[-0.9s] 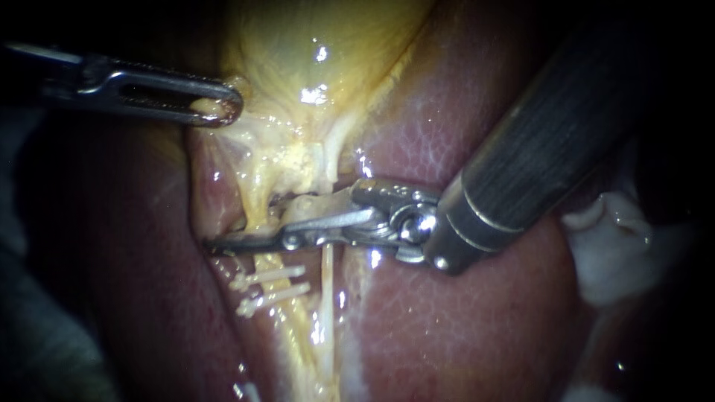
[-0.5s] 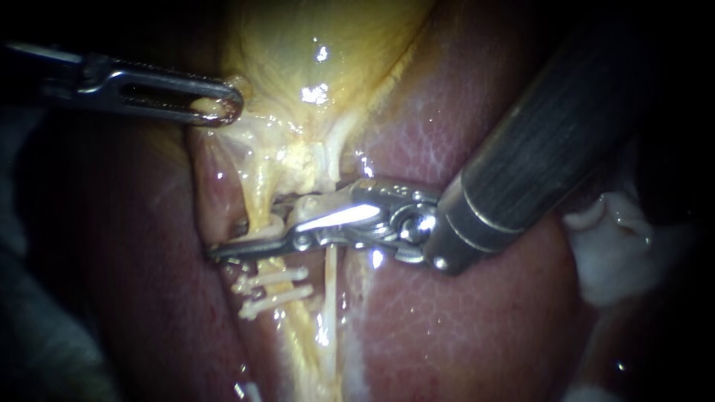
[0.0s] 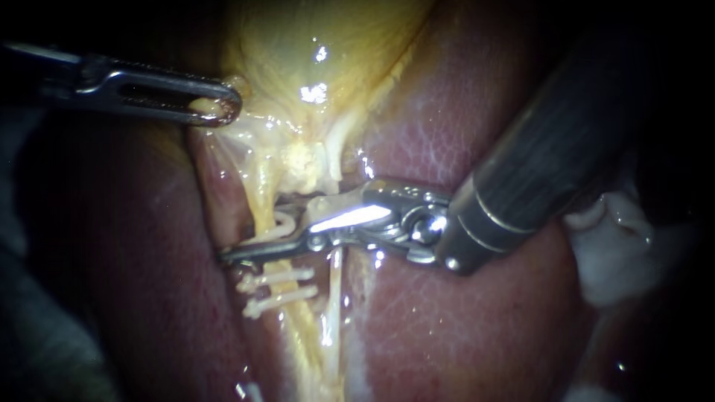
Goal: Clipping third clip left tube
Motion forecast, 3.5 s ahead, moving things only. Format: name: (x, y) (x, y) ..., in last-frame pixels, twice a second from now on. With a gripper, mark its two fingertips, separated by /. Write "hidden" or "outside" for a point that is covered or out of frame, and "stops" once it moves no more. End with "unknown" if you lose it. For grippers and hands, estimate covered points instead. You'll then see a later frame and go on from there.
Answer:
white surgical clip: (264, 229) (292, 229) (311, 226) (319, 232) (322, 238) (296, 246) (268, 242) (255, 225)
right gripper: (221, 257)/(245, 211) (251, 259)/(269, 212) (270, 257)/(281, 207) (282, 267)/(285, 215) (286, 274)/(283, 225) (264, 281)/(259, 234) (236, 275)/(229, 230) (219, 255)/(212, 212)

